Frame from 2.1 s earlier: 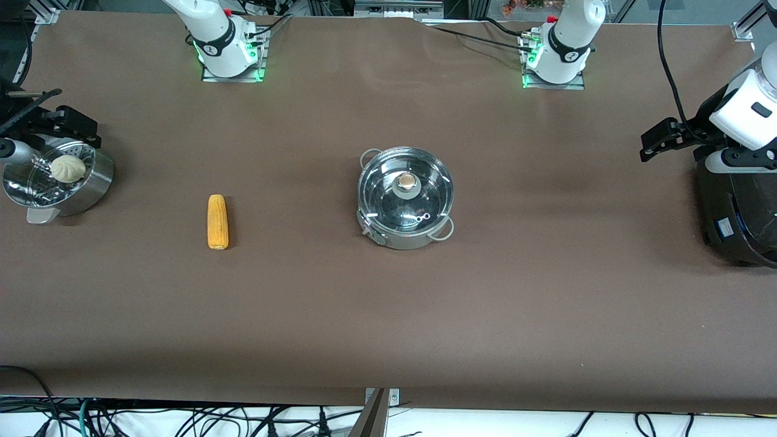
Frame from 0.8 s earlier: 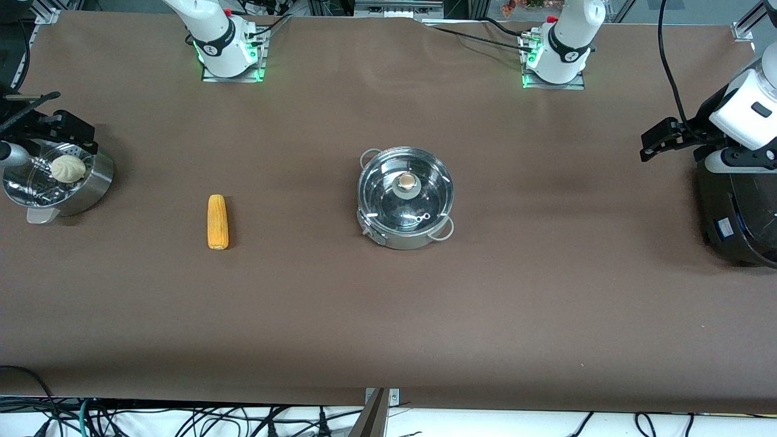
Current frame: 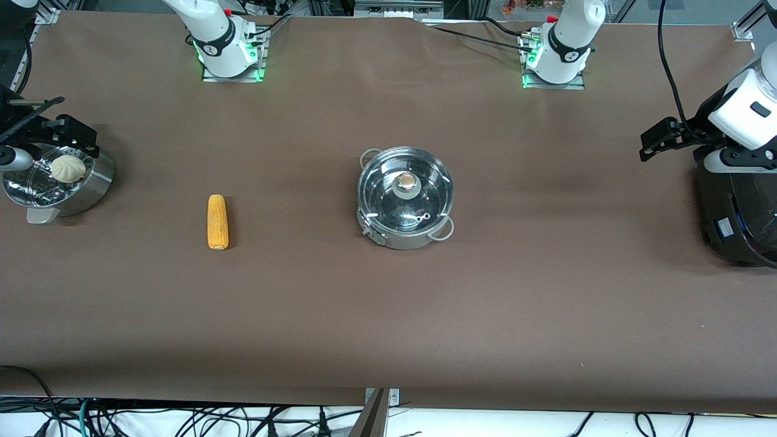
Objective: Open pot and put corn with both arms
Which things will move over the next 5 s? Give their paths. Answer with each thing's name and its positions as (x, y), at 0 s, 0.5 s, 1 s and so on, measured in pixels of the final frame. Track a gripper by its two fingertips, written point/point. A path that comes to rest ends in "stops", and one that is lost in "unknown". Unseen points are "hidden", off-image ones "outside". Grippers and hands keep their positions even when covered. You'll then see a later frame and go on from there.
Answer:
glass pot lid with knob: (406, 189) (406, 189) (406, 189) (406, 189) (406, 189) (406, 189) (406, 189) (406, 189) (406, 189) (413, 184) (451, 163)
robot's left gripper: (644, 156)/(693, 156) (636, 156)/(685, 157) (569, 153)/(613, 162) (492, 151)/(533, 166) (410, 170)/(449, 180) (393, 173)/(430, 183) (387, 174)/(422, 185) (387, 177)/(421, 188) (392, 178)/(420, 187) (399, 179)/(417, 185) (440, 148)/(461, 152)
robot's right gripper: (42, 156)/(95, 154) (44, 164)/(96, 162) (71, 186)/(119, 183) (103, 224)/(145, 222) (156, 240)/(191, 237) (172, 237)/(206, 233) (189, 237)/(221, 233) (196, 237)/(228, 232) stops

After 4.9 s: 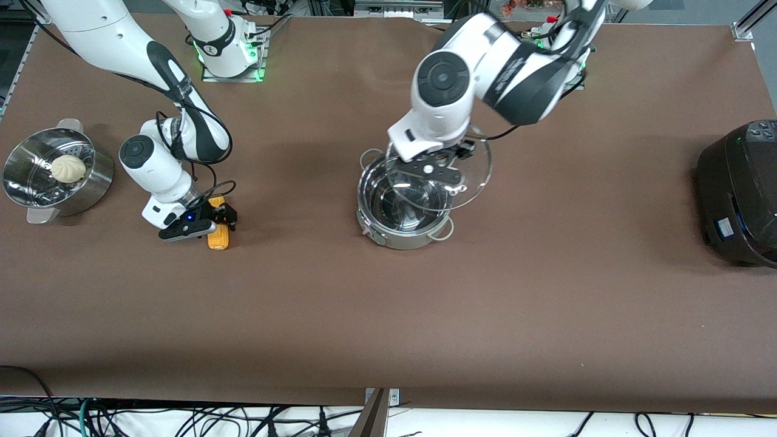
glass pot lid with knob: (439, 163) (511, 164) (527, 172) (543, 180) (556, 187) (554, 189) (559, 200) (566, 218) (570, 234) (565, 235) (560, 236)
robot's left gripper: (430, 151)/(450, 156) (509, 155)/(532, 156) (551, 176)/(574, 177) (551, 176)/(574, 177) (551, 176)/(574, 177) (551, 181)/(574, 182) (565, 201)/(588, 202) (576, 220)/(597, 222) (568, 229)/(588, 231) (559, 229)/(578, 231) (553, 230)/(571, 232)

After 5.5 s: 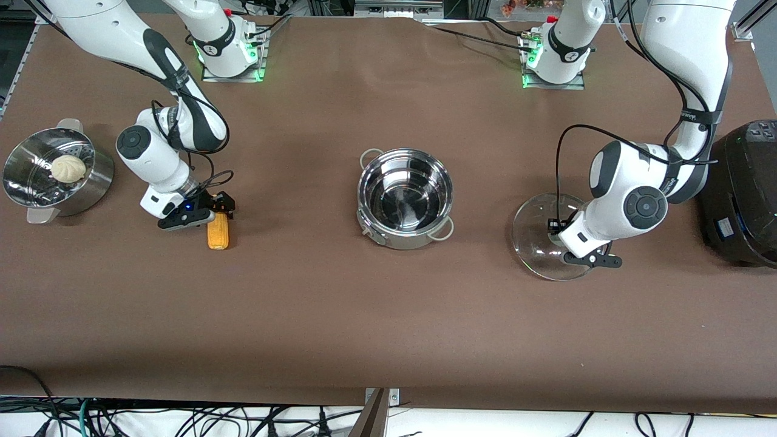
yellow corn cob: (217, 222) (213, 224) (209, 226) (247, 214) (292, 200) (336, 187) (370, 190) (398, 194) (400, 197) stops
robot's left gripper: (554, 230)/(572, 232) (553, 230)/(570, 232) (558, 229)/(575, 231) (552, 228)/(581, 231) (557, 229)/(591, 232) (578, 215)/(618, 219) (633, 170)/(683, 174) (670, 152)/(723, 152) (652, 142)/(701, 142) (654, 145)/(703, 144) (656, 153)/(706, 152)
robot's right gripper: (198, 225)/(229, 217) (209, 226)/(224, 222) (204, 228)/(219, 225) (218, 198)/(234, 196) (269, 182)/(283, 182) (333, 182)/(346, 184) (381, 182)/(394, 184) (392, 189)/(405, 191) (394, 194)/(408, 196) (387, 194)/(417, 198) (377, 199)/(412, 204)

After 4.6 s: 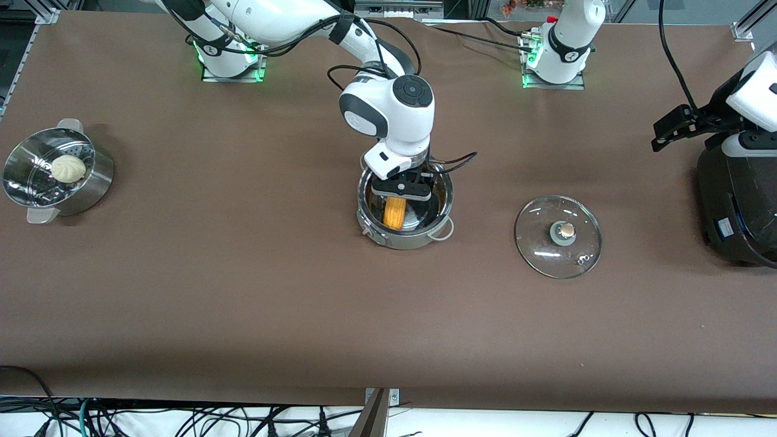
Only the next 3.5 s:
robot's right gripper: (386, 194)/(417, 198) (366, 201)/(402, 205) (279, 216)/(322, 221) (184, 236)/(229, 241) (82, 227)/(126, 231) (54, 200)/(96, 209) (38, 165)/(81, 175) (37, 155)/(82, 162)

